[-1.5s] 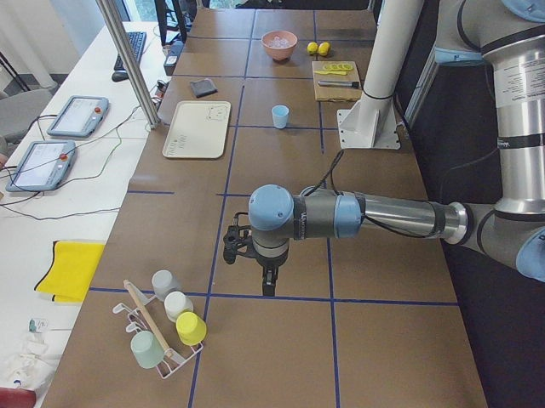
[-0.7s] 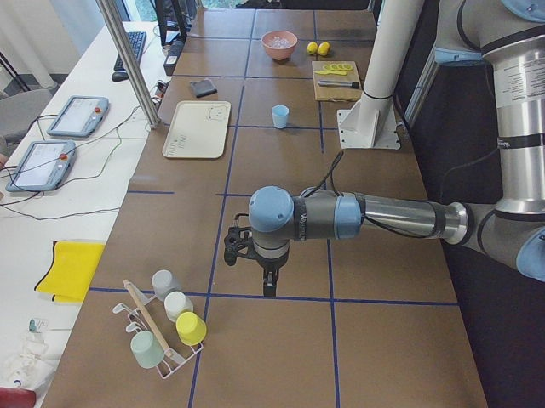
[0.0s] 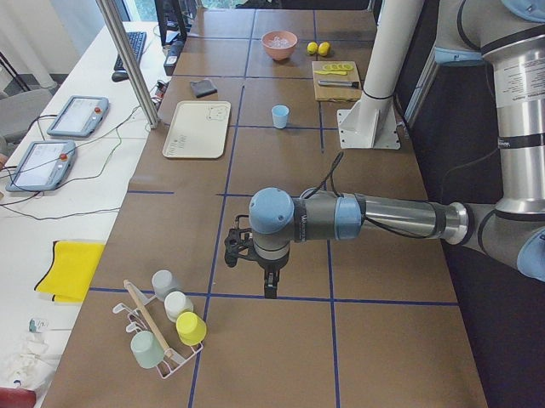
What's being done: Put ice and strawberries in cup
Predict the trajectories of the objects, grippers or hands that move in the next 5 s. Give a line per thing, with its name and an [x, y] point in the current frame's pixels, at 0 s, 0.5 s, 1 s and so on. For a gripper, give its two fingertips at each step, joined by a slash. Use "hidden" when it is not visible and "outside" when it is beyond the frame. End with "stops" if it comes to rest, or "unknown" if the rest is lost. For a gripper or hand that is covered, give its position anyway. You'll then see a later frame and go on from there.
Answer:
robot's right gripper: [274, 4]/outside [274, 14]/[269, 9] [281, 29]/[274, 23] [286, 37]/[279, 31] [287, 41]/[280, 35] [287, 42]/[280, 36] [288, 43]/[281, 37] [286, 43]/[282, 39] [286, 42]/[284, 40] [283, 37]/[281, 35] [277, 31]/[275, 29]

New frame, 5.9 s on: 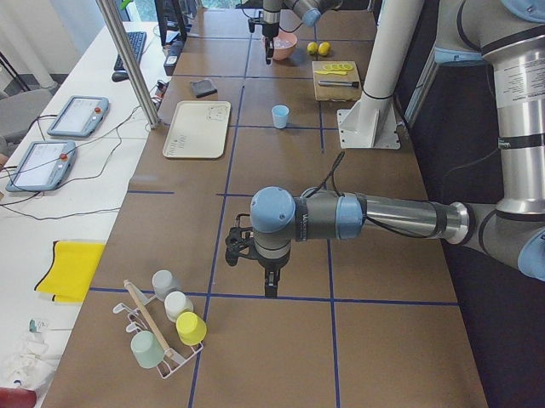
clear ice cube: [268, 63] [273, 81] [277, 99] [279, 108] hidden hidden hidden hidden hidden hidden hidden
robot's right gripper: [269, 64]/[269, 62] [278, 90]/[277, 87] [281, 106]/[281, 103] [280, 108]/[280, 104] [281, 109]/[280, 101] [276, 98]/[275, 87] [267, 69]/[263, 59] [266, 43]/[259, 35] [271, 30]/[262, 23] [274, 34]/[265, 27] [278, 41]/[269, 35]

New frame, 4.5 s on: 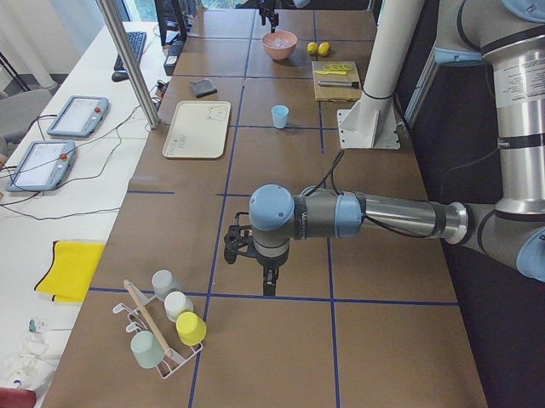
clear ice cube: [278, 44] [278, 44] [278, 44] [278, 44] [278, 44] [278, 44] [277, 43] [274, 41] [271, 39] [270, 53] [275, 71]
robot's right gripper: [273, 33]/[265, 26] [278, 41]/[269, 34] [279, 43]/[271, 37] [280, 45]/[273, 39] [281, 46]/[274, 41] [282, 46]/[276, 41] [281, 46]/[277, 43] [280, 44]/[278, 42] [273, 40]/[272, 39] [268, 50]/[268, 48] [276, 74]/[275, 72]

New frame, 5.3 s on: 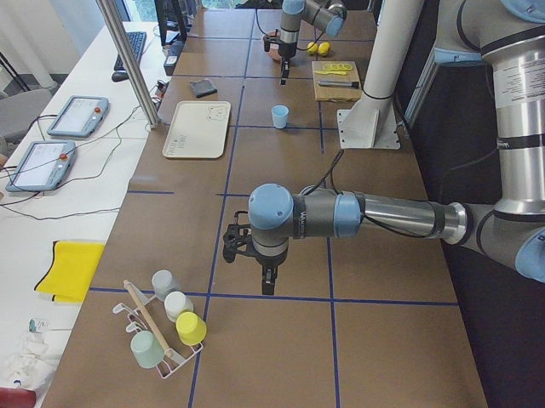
clear ice cube: [283, 84] [283, 98] hidden hidden hidden hidden hidden hidden hidden hidden hidden
robot's right gripper: [283, 84]/[283, 82] [285, 100]/[285, 97] [283, 107]/[283, 104] [282, 109]/[281, 103] [281, 108]/[279, 96] [278, 93]/[275, 82] [278, 66]/[272, 55] [279, 45]/[272, 36] [282, 40]/[274, 32] stops

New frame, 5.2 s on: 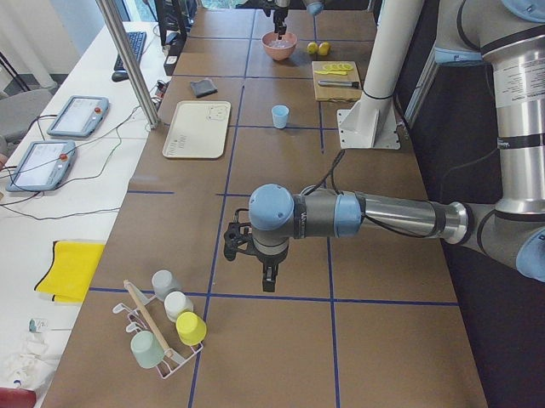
clear ice cube: [278, 40] [278, 40] [278, 40] [278, 40] [278, 40] [278, 40] [275, 37] [270, 33] [267, 32] [268, 51] [270, 70]
robot's right gripper: [281, 40]/[277, 34] [280, 40]/[276, 35] [280, 41]/[276, 36] [280, 42]/[277, 37] [280, 43]/[278, 38] [280, 42]/[278, 40] [279, 41]/[278, 38] [275, 31]/[274, 29] [266, 33]/[265, 31] [260, 50]/[260, 48] [267, 68]/[267, 66]

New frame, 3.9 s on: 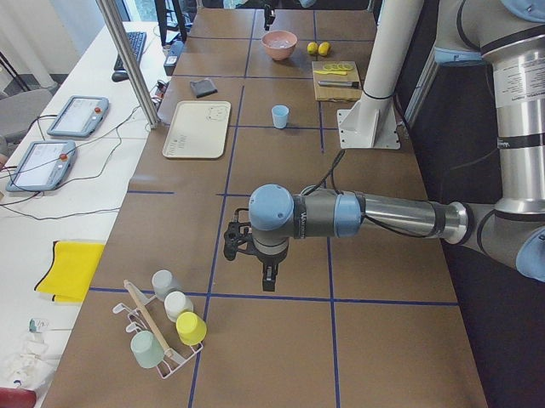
clear ice cube: [267, 29] [268, 48] [270, 67] [271, 86] [275, 97] [279, 107] hidden hidden hidden hidden hidden
robot's left gripper: [270, 284]/[274, 252] [269, 280]/[273, 248] [268, 279]/[273, 247] [268, 279]/[273, 247] [269, 280]/[273, 248] [269, 280]/[273, 248] [269, 279]/[273, 248] [267, 275]/[272, 244] [266, 273]/[271, 242] [265, 271]/[270, 240] [260, 267]/[266, 237]
robot's right gripper: [267, 31]/[267, 30] [260, 46]/[260, 44] [266, 66]/[265, 63] [272, 86]/[272, 84] [277, 103]/[277, 100] [280, 106]/[280, 103] [279, 107]/[279, 95] [264, 84]/[262, 72] [251, 45]/[246, 36] [250, 14]/[243, 7] [266, 1]/outside

